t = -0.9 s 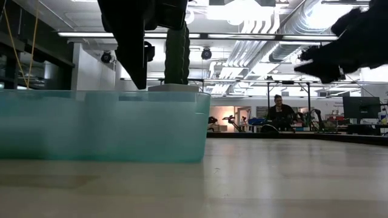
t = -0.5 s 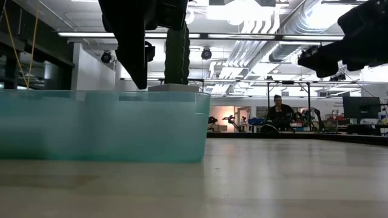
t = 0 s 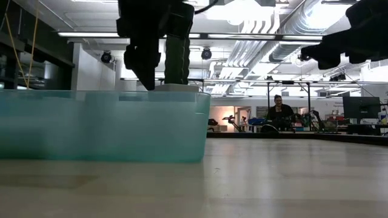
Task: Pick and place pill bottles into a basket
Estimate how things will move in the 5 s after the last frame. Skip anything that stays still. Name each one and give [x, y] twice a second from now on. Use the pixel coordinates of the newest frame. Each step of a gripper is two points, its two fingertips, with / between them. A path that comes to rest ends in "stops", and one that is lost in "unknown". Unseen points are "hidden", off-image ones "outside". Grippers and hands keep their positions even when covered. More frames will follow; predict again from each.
robot's left gripper: [151, 88]/[154, 64] [181, 54]/[186, 28] outside outside outside outside outside [126, 6]/outside [116, 14]/outside [112, 26]/[95, 3] [111, 19]/outside
robot's right gripper: [321, 41]/[301, 51] [328, 36]/[307, 48] [328, 38]/[307, 52] [329, 48]/[308, 60] [330, 53]/[309, 65] [331, 57]/[310, 67] stops

